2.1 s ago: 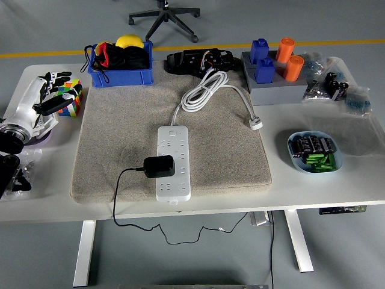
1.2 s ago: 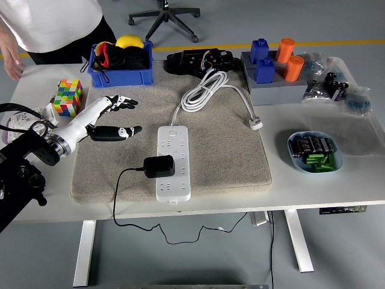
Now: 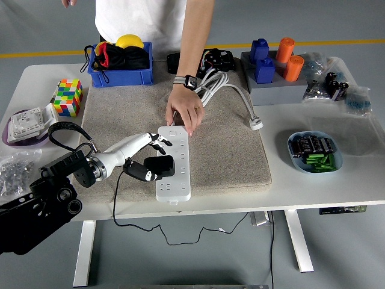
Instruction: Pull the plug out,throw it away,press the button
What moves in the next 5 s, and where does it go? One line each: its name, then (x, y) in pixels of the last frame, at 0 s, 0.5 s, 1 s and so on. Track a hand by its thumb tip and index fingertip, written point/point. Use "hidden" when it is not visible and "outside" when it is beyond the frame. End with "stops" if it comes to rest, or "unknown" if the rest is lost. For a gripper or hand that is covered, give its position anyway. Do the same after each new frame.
black power adapter plug: (159, 166) (159, 166) (161, 166) (155, 150) (141, 138) (129, 144) (124, 147) (121, 148) (121, 148) hidden hidden
white and black robot hand: (161, 178)/(172, 145) (161, 179)/(168, 156) (164, 178)/(168, 156) (158, 162)/(161, 139) (144, 149)/(146, 128) (133, 154)/(135, 134) (137, 154)/(140, 127) (149, 146)/(152, 105) (174, 137)/(179, 117) (174, 137)/(182, 135) (171, 135)/(178, 133)
human hand on the left: (73, 5)/(66, 7) (78, 0)/(72, 2) (81, 4)/(74, 6) (80, 8)/(74, 11) (81, 12)/(77, 15) (84, 14)/(80, 18) (88, 17)/(85, 22) (92, 19)/(89, 23) (93, 20)/(90, 25) stops

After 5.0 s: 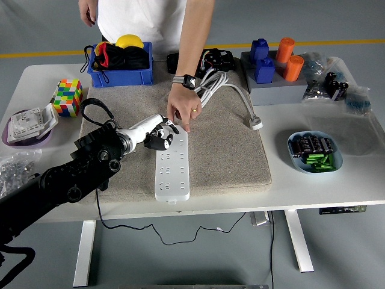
white and black robot hand: (171, 135)/(178, 133) (165, 134)/(173, 132) (165, 133)/(173, 130) (164, 117)/(172, 113) (138, 101)/(142, 93) (99, 101)/(95, 83) (77, 97)/(70, 76) (76, 91)/(68, 69) (75, 91)/(67, 69) (74, 88)/(67, 67) (72, 86)/(66, 65)
human hand with wristwatch on the right: (171, 124)/(188, 131) (170, 124)/(188, 131) (170, 124)/(187, 132) (172, 121)/(188, 130) (163, 89)/(175, 97) (129, 25)/(134, 20) outside outside outside outside outside
human hand on the left: (94, 21)/(91, 27) (94, 22)/(91, 27) (94, 22)/(91, 27) (93, 18)/(90, 23) (63, 8)/(61, 9) (8, 5)/(6, 3) outside outside outside outside outside

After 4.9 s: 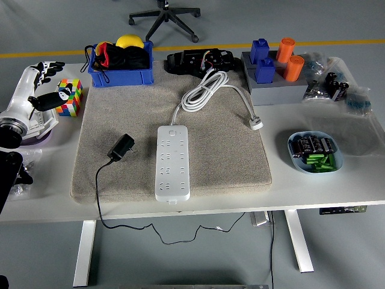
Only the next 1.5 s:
white and black robot hand: (71, 84)/(65, 64) (75, 90)/(70, 70) (75, 93)/(70, 75) (76, 93)/(72, 75)

